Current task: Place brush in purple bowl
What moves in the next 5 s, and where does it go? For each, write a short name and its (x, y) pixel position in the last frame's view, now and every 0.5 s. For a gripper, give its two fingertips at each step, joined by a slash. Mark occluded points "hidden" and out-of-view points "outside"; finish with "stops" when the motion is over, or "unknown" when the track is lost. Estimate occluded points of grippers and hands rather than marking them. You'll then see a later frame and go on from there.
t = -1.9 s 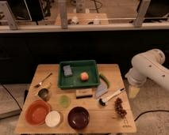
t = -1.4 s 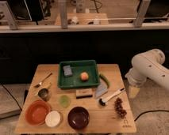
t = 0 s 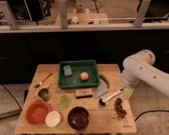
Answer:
robot's right gripper: (125, 98)/(119, 79) (126, 98)/(120, 79) (121, 98)/(114, 80) (119, 100)/(111, 81) (116, 102)/(108, 84) (110, 96)/(106, 88) (107, 96)/(106, 94) (111, 99)/(106, 89) (112, 102)/(107, 84) (111, 101)/(106, 84) (109, 101)/(106, 83)

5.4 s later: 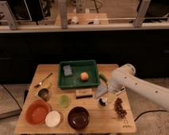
white dish brush with black bristles: (111, 97) (111, 97) (111, 97) (111, 96) (111, 96) (112, 96) (111, 96) (109, 97) (107, 98) (105, 99) (103, 100)
robot's right gripper: (108, 101)/(106, 84) (109, 101)/(108, 85) (110, 102)/(108, 87) (111, 103)/(109, 87) (110, 101)/(109, 91) (110, 98)/(110, 94) (111, 95)/(111, 94) (112, 94)/(112, 92) (113, 92)/(112, 91) (111, 92)/(111, 90) (110, 94)/(109, 92)

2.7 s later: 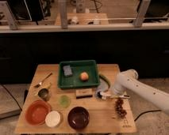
white dish brush with black bristles: (112, 96) (110, 97) (108, 98) (106, 99) (104, 99) (102, 100) (101, 101) (99, 102) (97, 103) (95, 104) (93, 105)
robot's right gripper: (110, 97)/(110, 95) (112, 94)/(112, 93) (112, 93)/(112, 92) (112, 93)/(112, 91) (112, 93)/(111, 91) (109, 94)/(108, 92) (105, 96)/(104, 94) (103, 98)/(102, 96) (99, 100)/(98, 99) (96, 102)/(95, 100) (95, 104)/(94, 102)

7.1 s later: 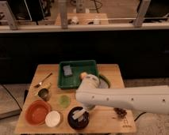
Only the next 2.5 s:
white dish brush with black bristles: (84, 111) (83, 109) (83, 109) (83, 109) (81, 111) (79, 113)
robot's right gripper: (86, 109)/(85, 108) (85, 109)/(83, 106) (84, 108)/(82, 106) (84, 108)/(83, 107) (82, 109)/(81, 108) (82, 111)/(81, 110)

